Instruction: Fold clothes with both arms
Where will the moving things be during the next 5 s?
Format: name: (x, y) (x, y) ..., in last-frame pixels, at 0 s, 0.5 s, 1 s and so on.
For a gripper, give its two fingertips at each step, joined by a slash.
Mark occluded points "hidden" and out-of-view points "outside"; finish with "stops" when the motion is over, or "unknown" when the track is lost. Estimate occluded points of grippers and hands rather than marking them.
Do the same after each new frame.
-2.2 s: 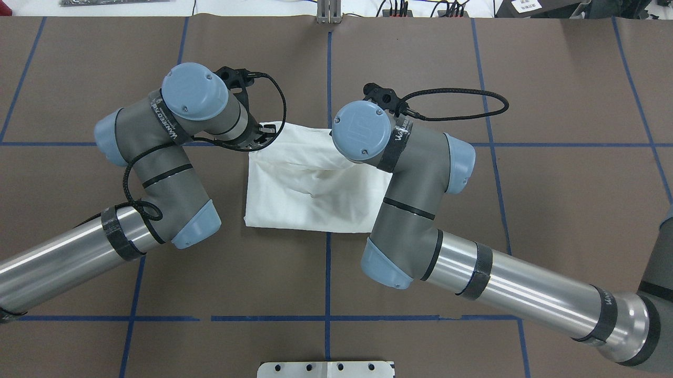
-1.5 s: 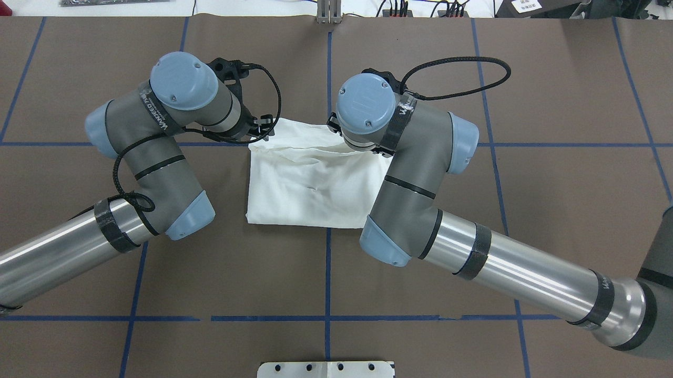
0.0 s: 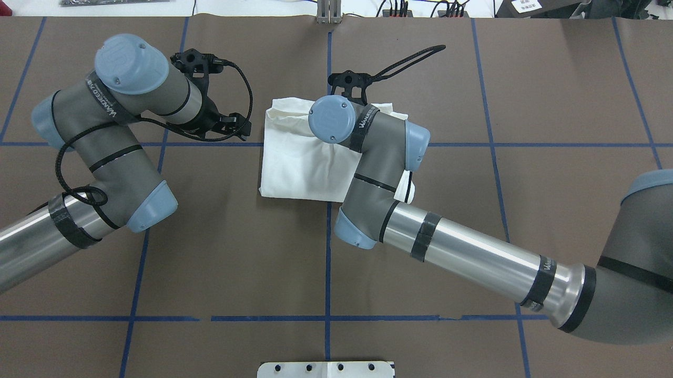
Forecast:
white garment: (336, 151) (337, 147) (338, 147) (338, 147) (338, 146) (338, 145) (338, 145) (338, 145) (338, 145) (341, 142) (350, 135)
robot's left gripper: (207, 134)/(245, 136) (206, 135)/(244, 138) (223, 144)/(260, 144) (251, 138)/(288, 136) (253, 120)/(287, 114) (231, 69)/(264, 57) (221, 69)/(255, 60) (210, 79)/(244, 71) stops
robot's right gripper: (342, 125)/(377, 126) (340, 84)/(376, 84) (348, 70)/(385, 69) (363, 75)/(401, 73) (368, 78)/(406, 77) (372, 84)/(409, 82) (357, 98)/(393, 99) (344, 108)/(380, 108) (353, 116)/(376, 115) (377, 102)/(378, 102) (387, 93)/(389, 92)

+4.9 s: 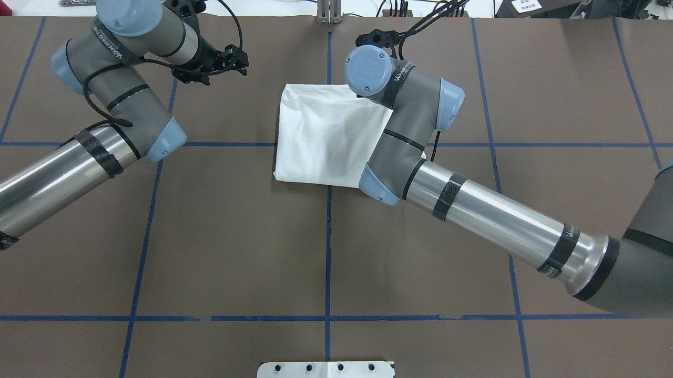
robot's left gripper: (211, 81)/(245, 72) (208, 87)/(242, 79) (169, 90)/(208, 94) (35, 60)/(79, 80) outside outside outside stops
robot's right gripper: (387, 94)/(388, 94) (374, 90)/(395, 88) (398, 65)/(438, 61) (530, 60)/(572, 48) outside outside outside outside outside stops

